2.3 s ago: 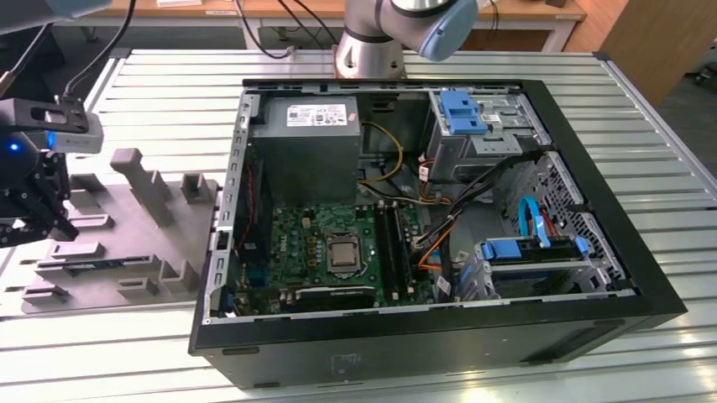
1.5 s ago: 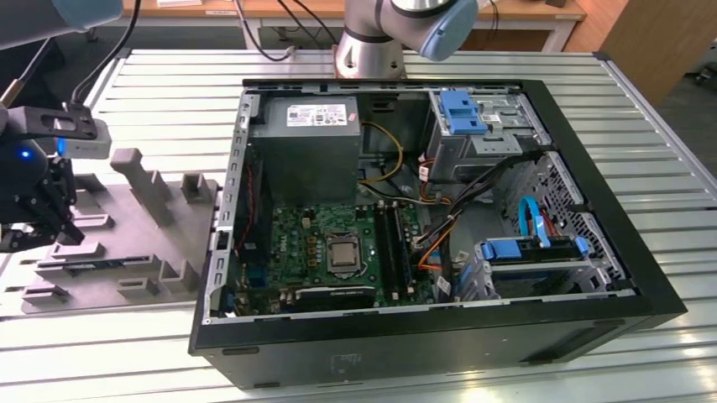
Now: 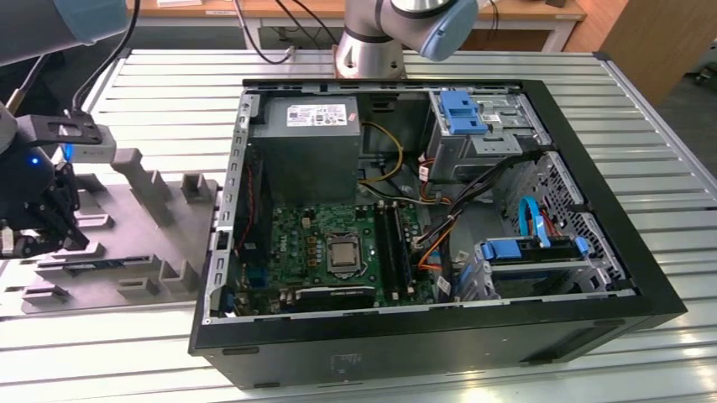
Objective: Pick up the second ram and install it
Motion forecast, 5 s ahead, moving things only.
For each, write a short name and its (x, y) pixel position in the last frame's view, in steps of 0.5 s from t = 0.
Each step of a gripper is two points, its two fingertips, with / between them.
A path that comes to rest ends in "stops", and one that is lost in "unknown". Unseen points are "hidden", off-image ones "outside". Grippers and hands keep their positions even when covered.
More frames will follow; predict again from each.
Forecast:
gripper: (85, 252)/(85, 253) (85, 255)/(85, 255) (87, 258)/(87, 259) (88, 259)/(88, 260) (88, 259)/(88, 260) (90, 254)/(86, 265) (91, 253)/(86, 267) (92, 256)/(88, 270) (94, 258)/(90, 272) stops

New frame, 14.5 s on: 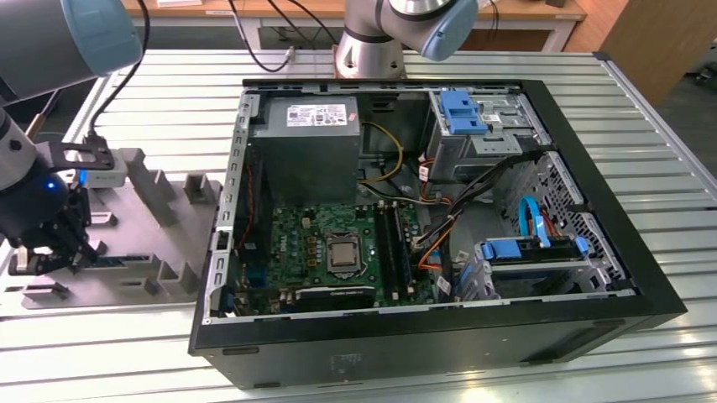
RAM stick: (96, 262) (96, 261) (95, 260) (93, 259) (89, 254) (85, 249) (81, 243) (77, 237) (73, 232) (67, 225) (62, 218)
gripper: (95, 264)/(94, 266) (94, 264)/(94, 265) (94, 264)/(94, 265) (92, 262)/(92, 263) (88, 257)/(88, 258) (84, 252)/(83, 253) (78, 247)/(78, 248) (72, 241)/(72, 242) (66, 234)/(65, 236) (60, 228)/(59, 229) (54, 221)/(53, 223)

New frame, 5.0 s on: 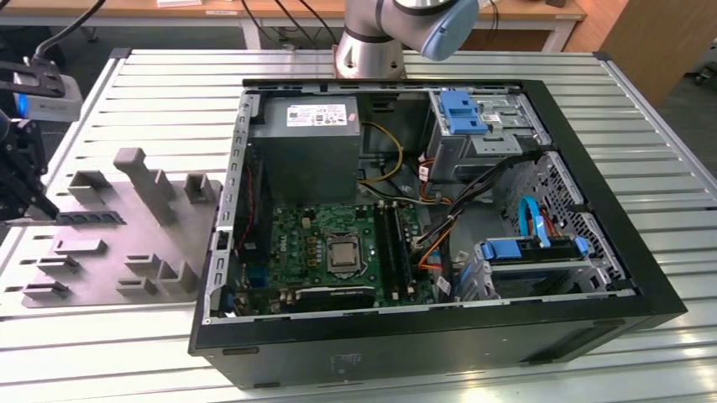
RAM stick: (62, 218) (55, 210) (47, 201) (40, 193) (33, 184) (26, 174) (19, 165) (16, 159) (13, 154) (10, 149) (8, 146)
gripper: (54, 221)/(53, 223) (47, 214)/(46, 215) (40, 206)/(39, 207) (33, 197)/(32, 199) (25, 188)/(25, 190) (16, 178)/(15, 180) (6, 167)/(5, 169) outside outside stops

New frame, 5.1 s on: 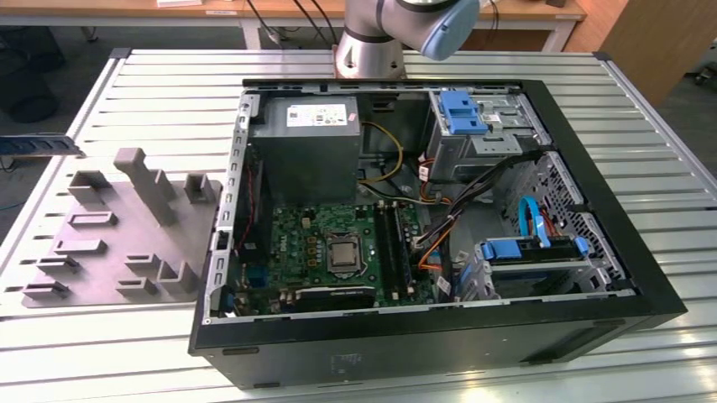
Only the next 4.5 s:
RAM stick: (8, 146) (13, 145) (22, 145) (34, 144) (48, 144) (62, 144) (76, 144) (92, 144) (110, 143) (128, 143)
gripper: outside outside (8, 150)/(7, 151) (21, 149)/(20, 151) (35, 149)/(34, 150) (49, 148)/(48, 150) (65, 148)/(64, 149) (82, 147)/(82, 149) (101, 147)/(101, 148) (120, 146)/(119, 148)

